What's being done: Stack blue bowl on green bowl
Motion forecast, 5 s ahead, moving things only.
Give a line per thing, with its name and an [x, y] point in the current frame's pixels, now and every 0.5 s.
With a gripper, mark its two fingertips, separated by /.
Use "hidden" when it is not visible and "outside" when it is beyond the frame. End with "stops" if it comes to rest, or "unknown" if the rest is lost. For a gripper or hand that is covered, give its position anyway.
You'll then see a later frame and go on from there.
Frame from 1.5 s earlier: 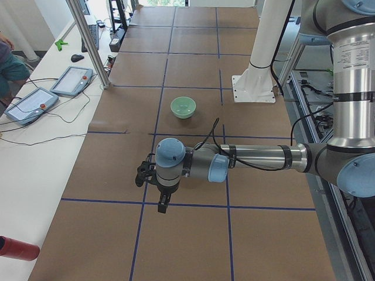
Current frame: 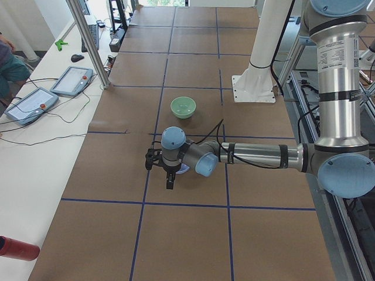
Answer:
blue bowl: [177, 164] [177, 164] [177, 164] [177, 162] [177, 159] [177, 150] [175, 127] [176, 111] [180, 101] [181, 103] [182, 104]
black robot gripper: [169, 189]/[171, 181] [173, 186]/[174, 177] [177, 182]/[178, 173] [177, 178]/[177, 171] [177, 174]/[177, 169] [177, 162]/[177, 159] [178, 138]/[178, 134] [181, 120]/[180, 116] [185, 109]/[184, 106] stops

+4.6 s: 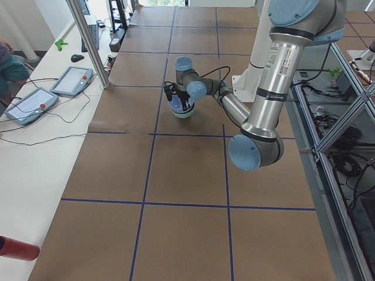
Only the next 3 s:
black robot gripper: [186, 111]/[185, 108] [186, 112]/[185, 106] [179, 121]/[179, 114] [164, 149]/[166, 141] [164, 185]/[167, 177] [167, 210]/[169, 201] [175, 213]/[176, 204]

